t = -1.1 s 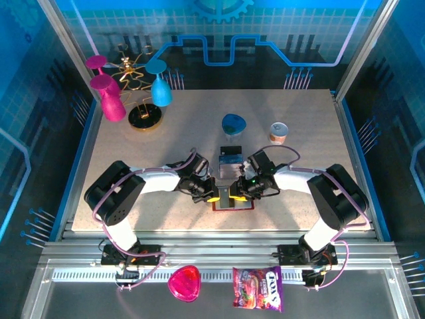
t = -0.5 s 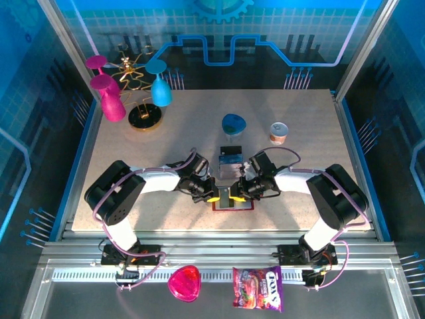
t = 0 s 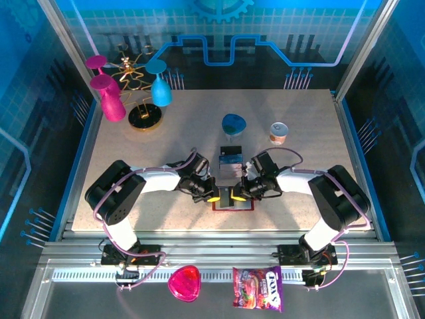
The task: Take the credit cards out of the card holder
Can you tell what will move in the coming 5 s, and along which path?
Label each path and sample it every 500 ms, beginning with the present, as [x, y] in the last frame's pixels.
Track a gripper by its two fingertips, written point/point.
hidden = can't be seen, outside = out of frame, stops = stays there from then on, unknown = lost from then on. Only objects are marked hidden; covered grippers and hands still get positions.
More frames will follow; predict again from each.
black credit card: [227, 197] [235, 195] [239, 197] [239, 196] [238, 196] [237, 195] [238, 191] [240, 183] [241, 174] [237, 159] [232, 151]
robot's left gripper: [218, 198]/[218, 198] [218, 198]/[218, 198] [218, 198]/[218, 198] [219, 199]/[219, 199] [218, 199]/[219, 198] [218, 198]/[219, 198] [216, 194]/[217, 194] [212, 193]/[214, 192] [206, 194]/[208, 193] [202, 194]/[204, 193] [199, 195]/[202, 193]
robot's right gripper: [232, 196]/[233, 197] [240, 194]/[241, 195] [244, 196]/[245, 197] [244, 195]/[245, 195] [240, 196]/[242, 197] [240, 195]/[241, 195] [241, 192]/[241, 192] [246, 185]/[246, 185] [247, 175]/[247, 175] [242, 159]/[242, 159] [235, 150]/[235, 150]

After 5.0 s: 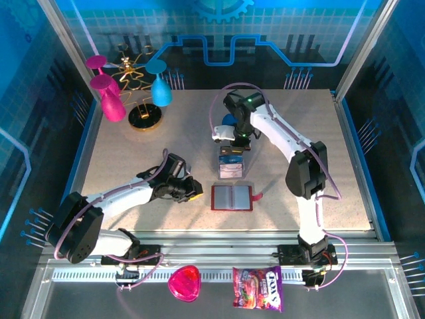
robot's left gripper: [199, 195]/[202, 193] [197, 193]/[200, 191] [197, 192]/[200, 190] [197, 192]/[200, 191] [196, 193]/[200, 191] [194, 187]/[202, 183] [181, 182]/[197, 174] [155, 170]/[176, 163] [131, 160]/[154, 155] [123, 160]/[145, 154] [133, 150]/[154, 146]
robot's right gripper: [235, 150]/[235, 150] [233, 146]/[233, 146] [234, 148]/[234, 148] [236, 151]/[236, 151] [237, 148]/[237, 145] [242, 146]/[243, 138] [245, 162]/[255, 141] [256, 165]/[274, 150] [267, 159]/[289, 152] [276, 153]/[298, 150] [275, 150]/[297, 147]

